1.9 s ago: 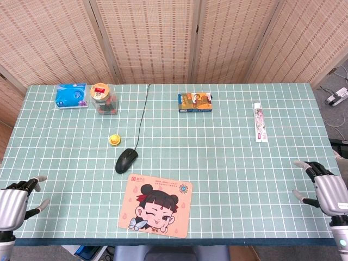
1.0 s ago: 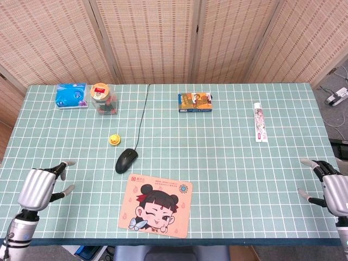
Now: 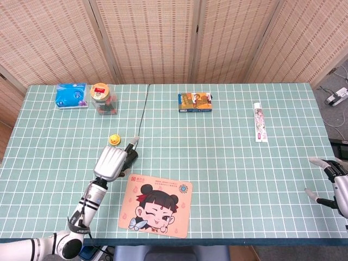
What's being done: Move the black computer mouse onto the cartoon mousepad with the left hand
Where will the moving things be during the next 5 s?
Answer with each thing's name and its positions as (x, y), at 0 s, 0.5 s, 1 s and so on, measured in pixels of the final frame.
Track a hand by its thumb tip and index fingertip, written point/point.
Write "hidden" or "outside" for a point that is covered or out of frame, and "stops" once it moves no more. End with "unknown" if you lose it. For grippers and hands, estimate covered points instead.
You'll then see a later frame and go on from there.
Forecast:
black wired computer mouse: (126, 161) (126, 161) (126, 161) (125, 160) (121, 156) (121, 156) (121, 156) (121, 156) (121, 157) (123, 159) (117, 167)
left hand: (124, 175)/(138, 138) (131, 176)/(145, 140) (128, 174)/(140, 139) (123, 170)/(131, 139) (113, 168)/(118, 137) (117, 168)/(116, 140) (117, 168)/(116, 143) (116, 167)/(115, 145) (117, 168)/(115, 148) (119, 170)/(117, 152) (116, 178)/(116, 160)

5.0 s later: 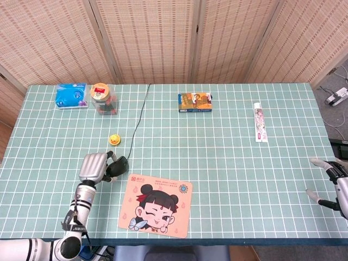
black wired computer mouse: (117, 167) (120, 179) (129, 192) (133, 197) (140, 203) stops
left hand: (116, 178)/(116, 160) (119, 189)/(119, 172) (128, 202)/(130, 185) (129, 207)/(130, 189) (124, 212)/(127, 195) (116, 210)/(124, 193) (113, 210)/(124, 194) (109, 211)/(125, 193) (106, 211)/(122, 196) (107, 212)/(122, 199) (111, 216)/(127, 204)

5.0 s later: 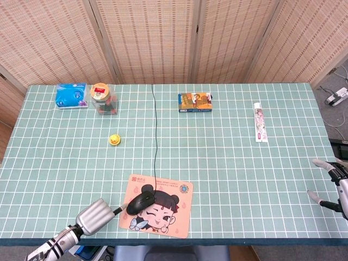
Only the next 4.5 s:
black wired computer mouse: (140, 203) (145, 204) (147, 206) (147, 206) (147, 206) (147, 206) (152, 206) stops
left hand: (111, 216)/(127, 204) (119, 220)/(135, 209) (126, 223)/(142, 213) (132, 226)/(147, 215) (115, 219)/(131, 208) (119, 222)/(135, 211) (129, 224)/(144, 214) (113, 215)/(129, 200) (85, 202)/(97, 183) (57, 191)/(62, 170)

